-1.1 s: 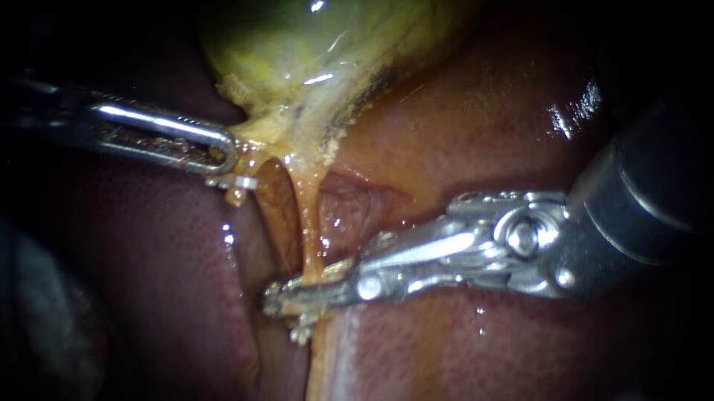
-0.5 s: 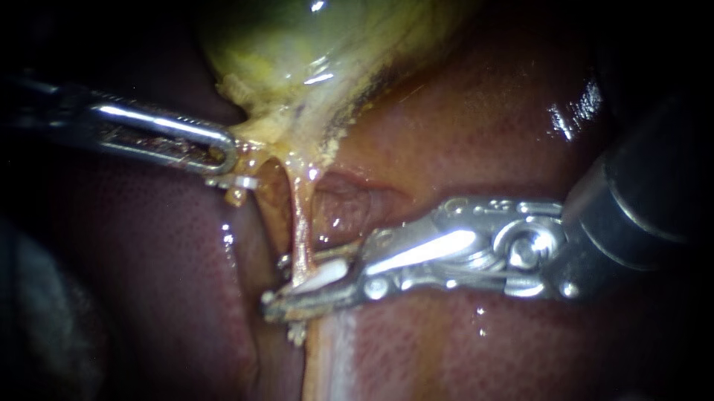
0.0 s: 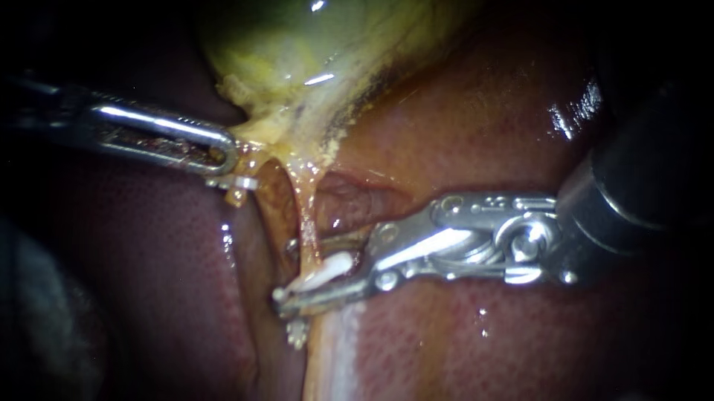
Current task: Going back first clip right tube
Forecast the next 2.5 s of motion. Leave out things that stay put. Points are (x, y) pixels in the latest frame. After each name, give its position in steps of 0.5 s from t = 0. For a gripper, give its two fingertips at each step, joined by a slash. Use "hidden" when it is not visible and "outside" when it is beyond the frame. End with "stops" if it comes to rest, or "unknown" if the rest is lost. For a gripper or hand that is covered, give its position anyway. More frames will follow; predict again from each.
white surgical clip: (317, 275) (320, 297) (328, 276) (334, 264) (330, 285) (320, 290)
thin yellowish tissue tube: (310, 253) (311, 263) (320, 254) (325, 249) (318, 259) (316, 261)
right gripper: (290, 246)/(276, 309) (297, 268)/(288, 340) (302, 243)/(295, 313) (316, 220)/(312, 291) (367, 205)/(369, 284) (405, 184)/(407, 265)

